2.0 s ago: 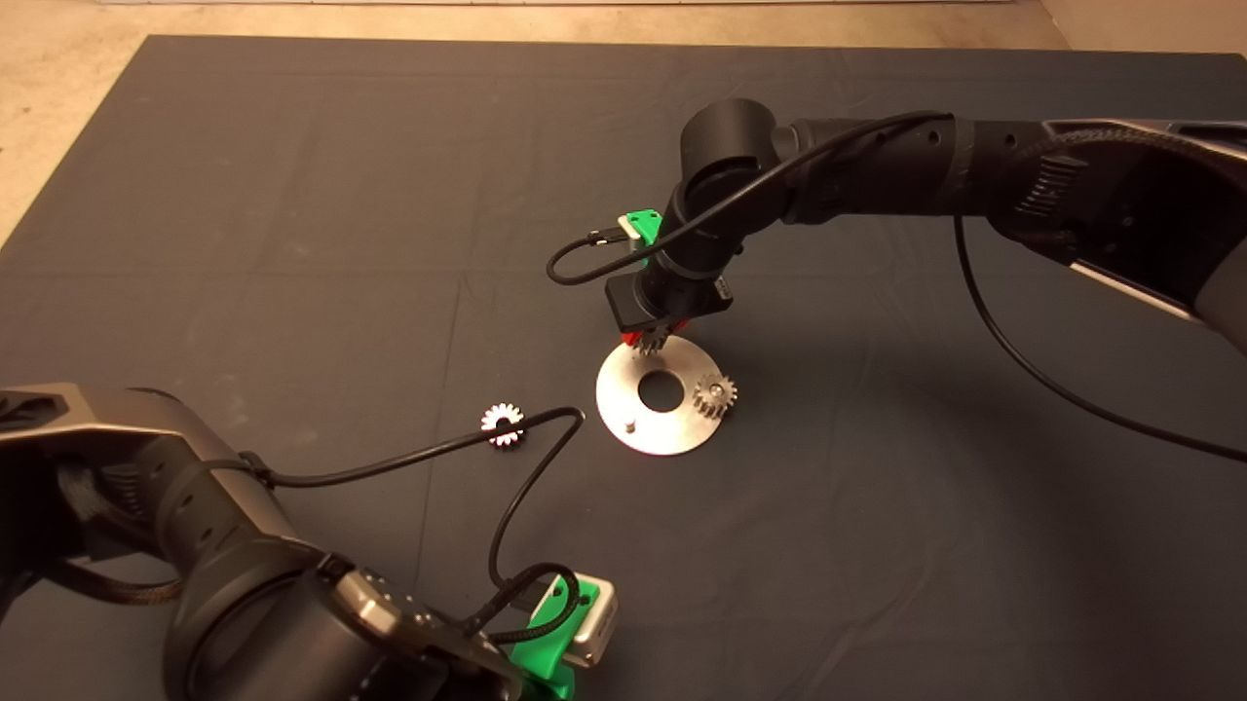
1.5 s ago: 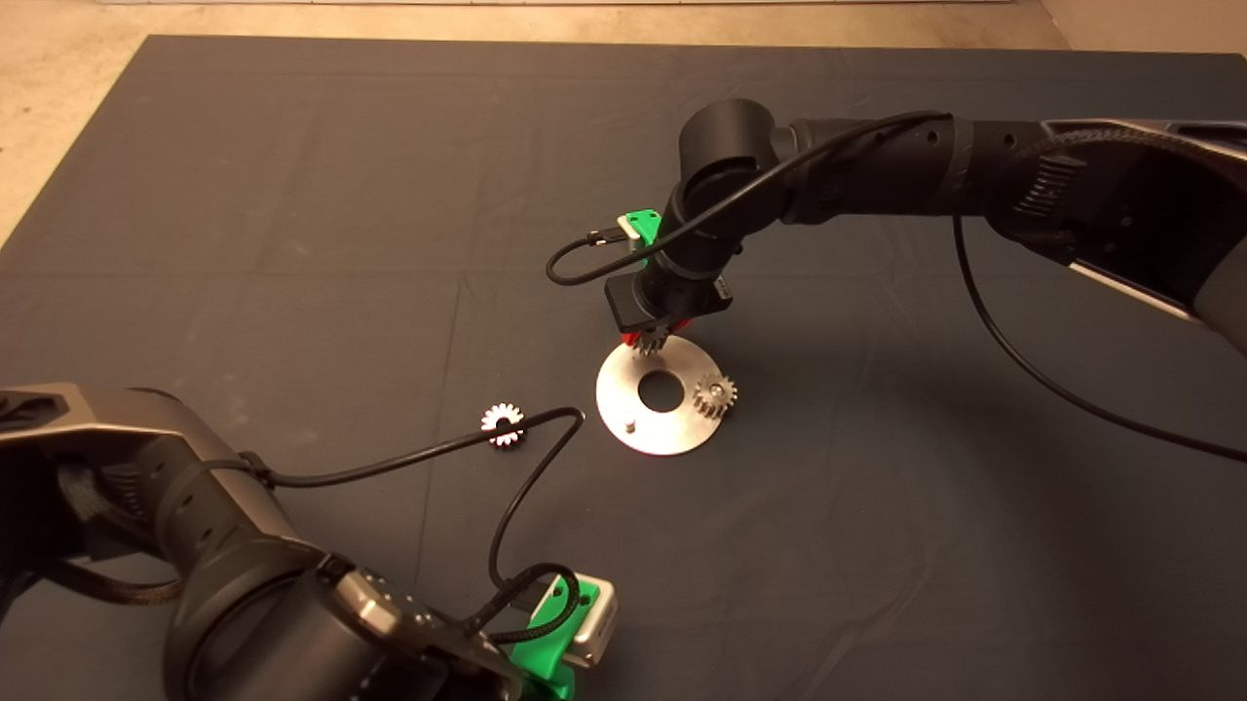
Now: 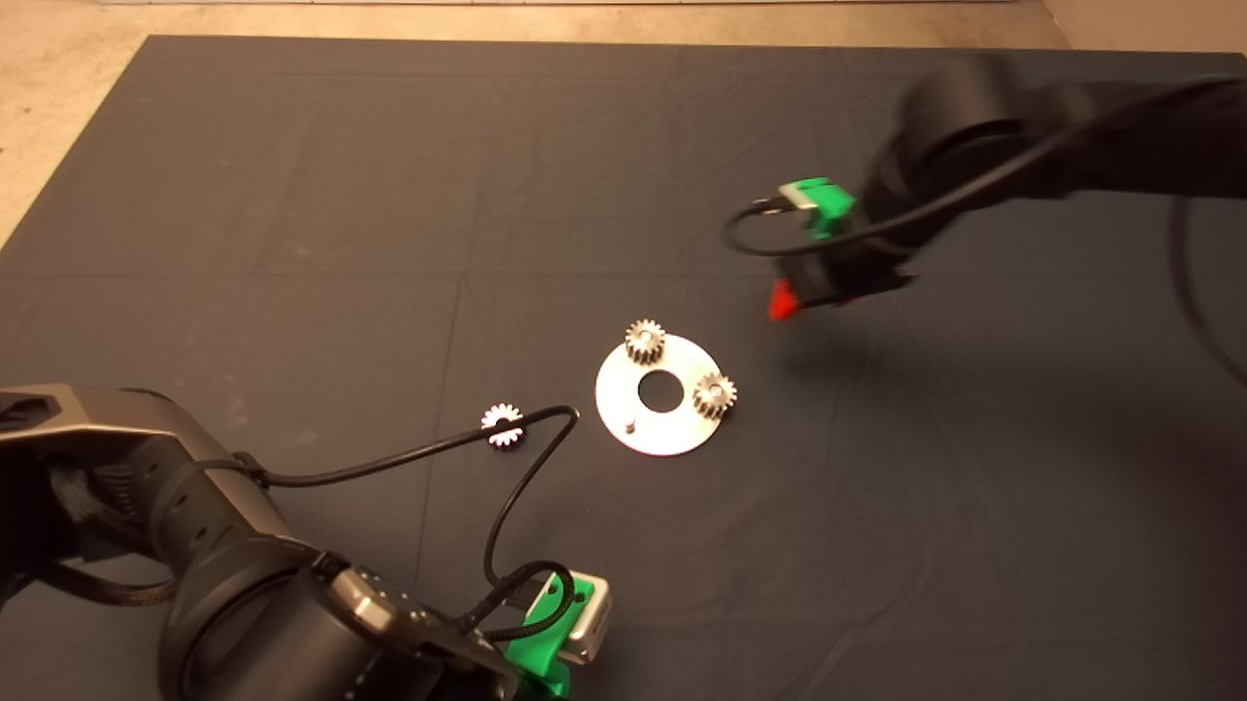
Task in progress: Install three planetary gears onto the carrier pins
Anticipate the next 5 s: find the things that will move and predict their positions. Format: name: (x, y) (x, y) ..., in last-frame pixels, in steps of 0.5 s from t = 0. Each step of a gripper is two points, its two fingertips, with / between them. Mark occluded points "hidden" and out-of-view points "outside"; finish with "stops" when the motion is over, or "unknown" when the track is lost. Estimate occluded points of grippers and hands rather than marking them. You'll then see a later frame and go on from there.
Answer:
robot's left gripper: outside outside (515, 675)/outside (507, 571)/(599, 621) (502, 531)/(589, 579) (490, 498)/(573, 547) (480, 462)/(558, 512) (475, 435)/(545, 488) (470, 412)/(535, 467) (469, 397)/(531, 450) (467, 410)/(525, 459)
robot's right gripper: (790, 318)/(841, 308) (953, 457)/(1015, 442) (1004, 479)/(1072, 467) (1007, 489)/(1076, 480) (967, 567)/(1031, 559) (893, 577)/(951, 566) (892, 577)/(951, 565) (887, 578)/(944, 567) stops

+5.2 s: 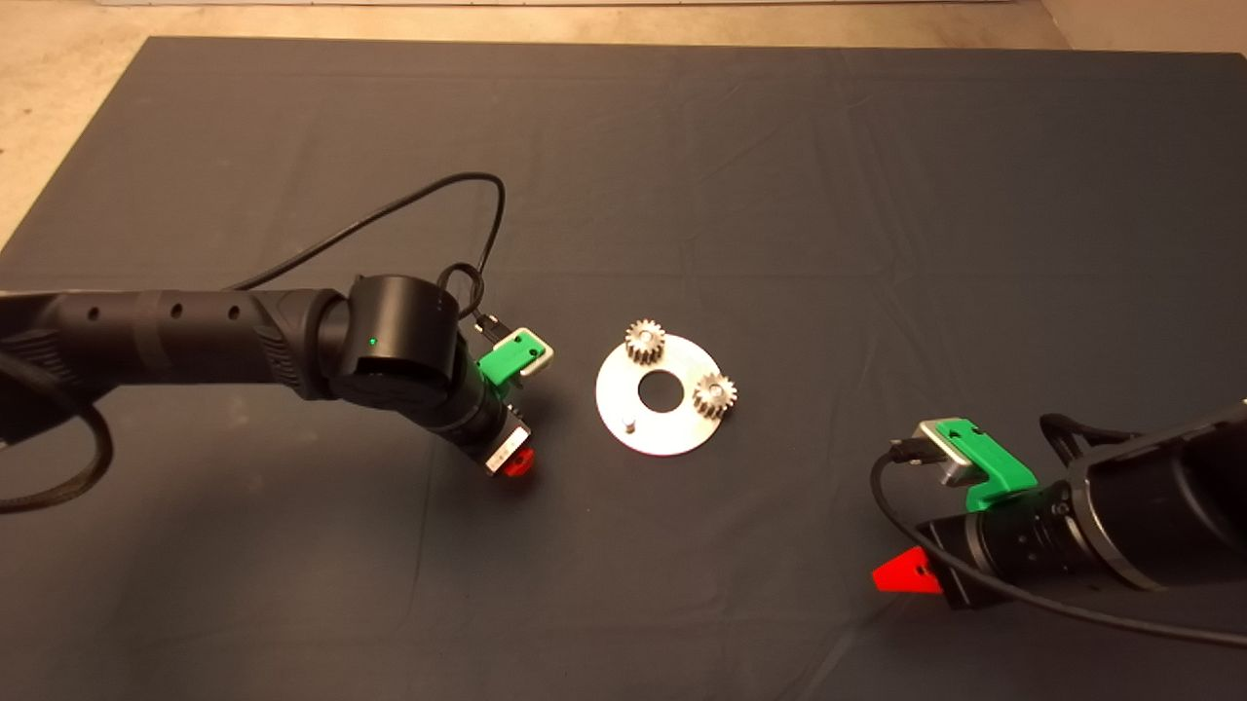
small silver gear: hidden hidden hidden hidden hidden hidden hidden (499, 425) (495, 426) (515, 468) (579, 473)
robot's left gripper: (465, 414)/(522, 461) (469, 415)/(519, 457) (473, 414)/(517, 451) (477, 415)/(515, 447) (482, 417)/(512, 444) (485, 420)/(509, 440) (487, 421)/(507, 439) (486, 424)/(505, 441) (483, 436)/(502, 455) (497, 470)/(517, 490) (565, 473)/(585, 496)

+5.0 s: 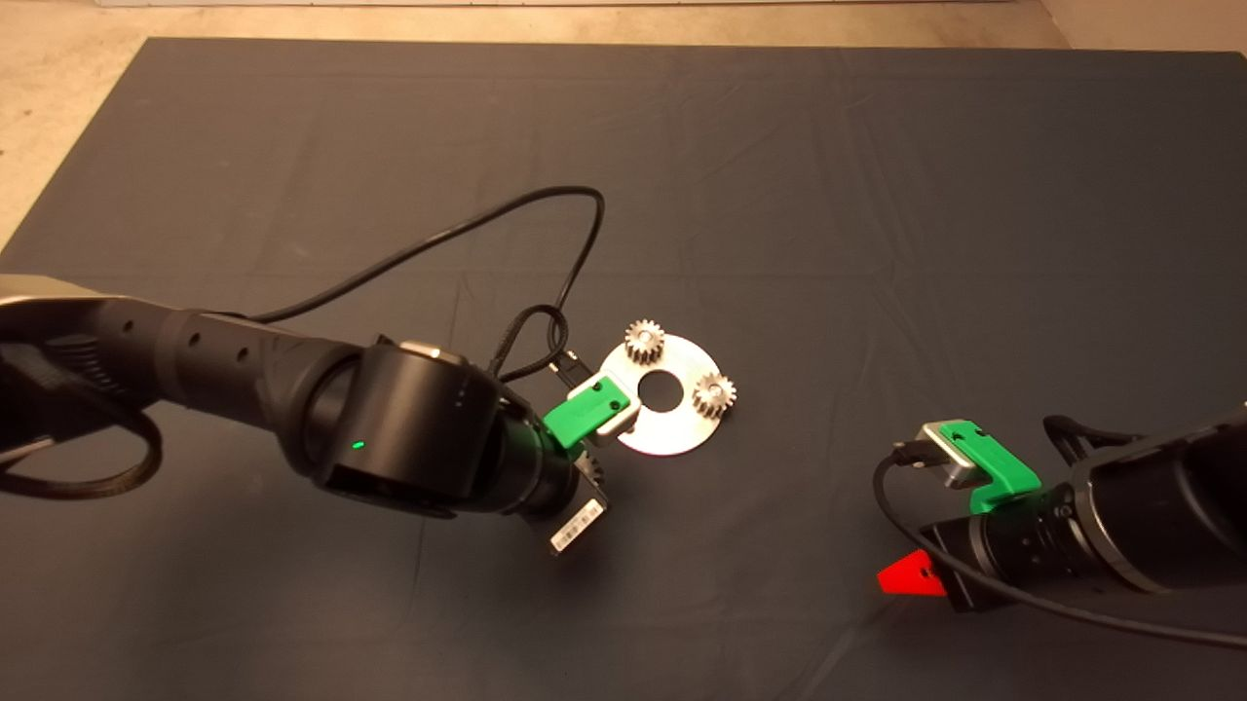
small silver gear: (579, 473) (623, 454) (623, 423) hidden hidden hidden hidden hidden hidden hidden hidden
robot's left gripper: (565, 473)/(585, 496) (602, 457)/(622, 479) (596, 426)/(615, 447) (612, 414)/(631, 435) stops

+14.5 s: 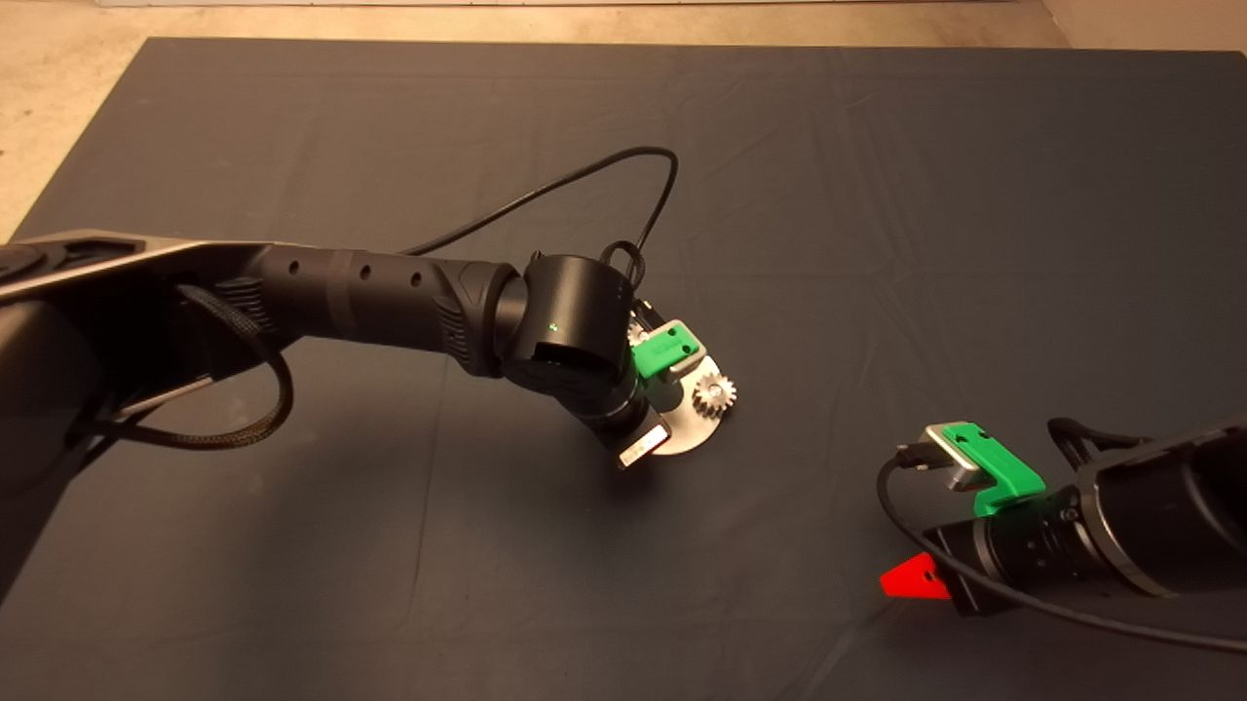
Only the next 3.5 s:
robot's left gripper: (615, 413)/(632, 433) (615, 413)/(632, 433) (614, 411)/(633, 434) (611, 408)/(635, 438) (604, 404)/(637, 445) (532, 424)/(581, 469) (381, 545)/(454, 573) (347, 614)/(426, 634)
robot's right gripper: (891, 585)/(948, 573) (891, 585)/(948, 573) (891, 585)/(948, 573) (891, 585)/(948, 573) (890, 585)/(947, 574) (888, 563)/(946, 551) (888, 542)/(947, 526) (922, 532)/(984, 522)

